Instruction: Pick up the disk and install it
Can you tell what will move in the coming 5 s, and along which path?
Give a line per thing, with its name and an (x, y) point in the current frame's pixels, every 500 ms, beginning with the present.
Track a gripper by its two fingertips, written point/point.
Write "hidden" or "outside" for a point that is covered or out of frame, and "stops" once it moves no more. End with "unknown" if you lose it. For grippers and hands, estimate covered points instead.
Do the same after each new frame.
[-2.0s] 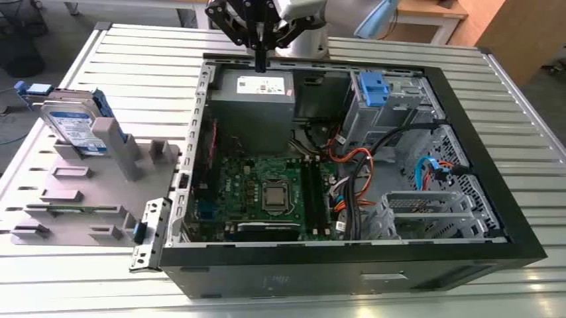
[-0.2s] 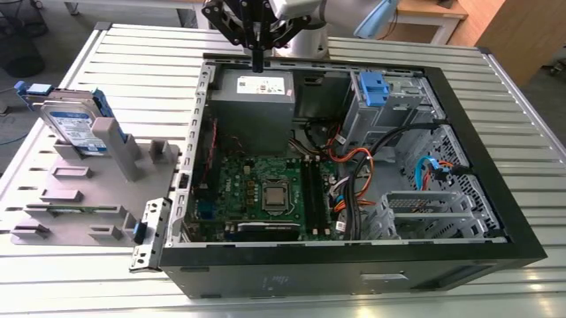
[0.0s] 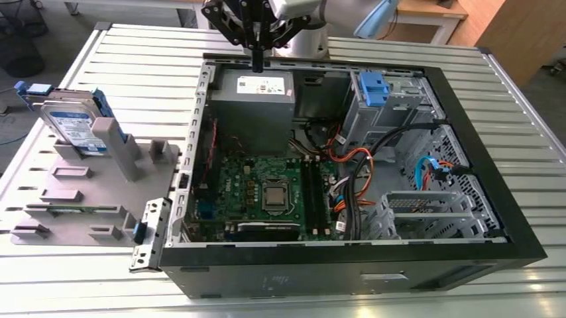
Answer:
gripper: (263, 72)/(262, 72) (261, 72)/(260, 72) (256, 72)/(256, 72) (253, 72)/(253, 72) (253, 72)/(253, 72) (253, 72)/(252, 72) (251, 72)/(250, 72) (246, 72)/(245, 72) (238, 72)/(237, 72) (230, 72)/(229, 72) (221, 71)/(221, 71)

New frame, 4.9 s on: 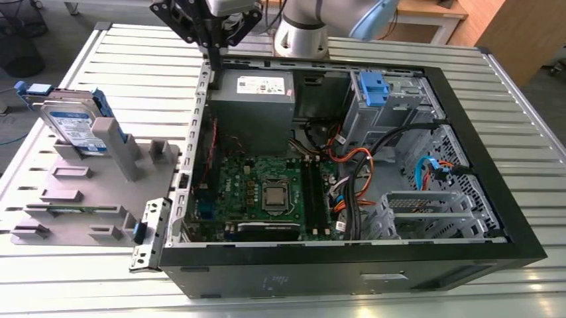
gripper: (223, 72)/(223, 71) (214, 71)/(214, 71) (206, 71)/(206, 71) (198, 71)/(198, 71) (191, 71)/(190, 71) (184, 71)/(183, 71) (176, 71)/(176, 71) (169, 71)/(168, 71) (161, 71)/(161, 71) (154, 70)/(153, 70) (147, 70)/(147, 70)

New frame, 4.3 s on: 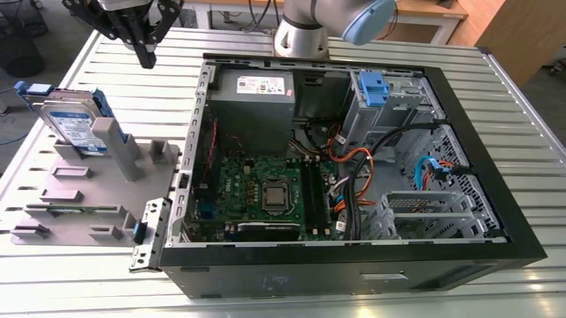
gripper: (157, 70)/(156, 70) (149, 70)/(149, 70) (146, 70)/(146, 70) (145, 70)/(145, 70) (144, 70)/(143, 70) (141, 70)/(140, 70) (138, 70)/(138, 70) (135, 70)/(135, 70) stops

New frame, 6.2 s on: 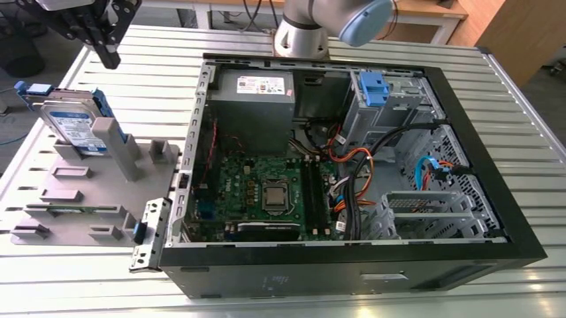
gripper: (121, 72)/(121, 72) (117, 73)/(116, 73) (113, 74)/(113, 74) (113, 74)/(112, 74) (113, 74)/(112, 74) (111, 75)/(111, 75) (108, 76)/(108, 76) (104, 78)/(104, 78) (100, 80)/(100, 80) (96, 83)/(96, 83) (92, 85)/(91, 85)

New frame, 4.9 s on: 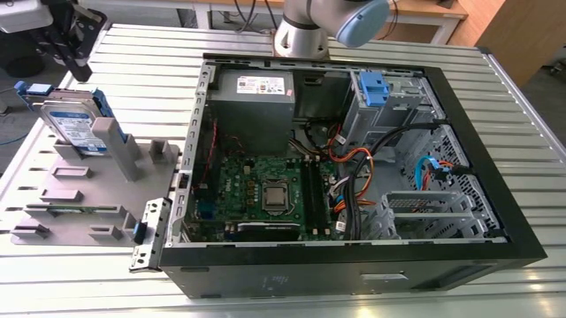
gripper: (93, 85)/(92, 84) (89, 87)/(88, 87) (85, 89)/(85, 89) (82, 90)/(81, 90) (78, 91)/(78, 91) (74, 92)/(74, 92) (70, 93)/(70, 93) (67, 94)/(67, 94) stops

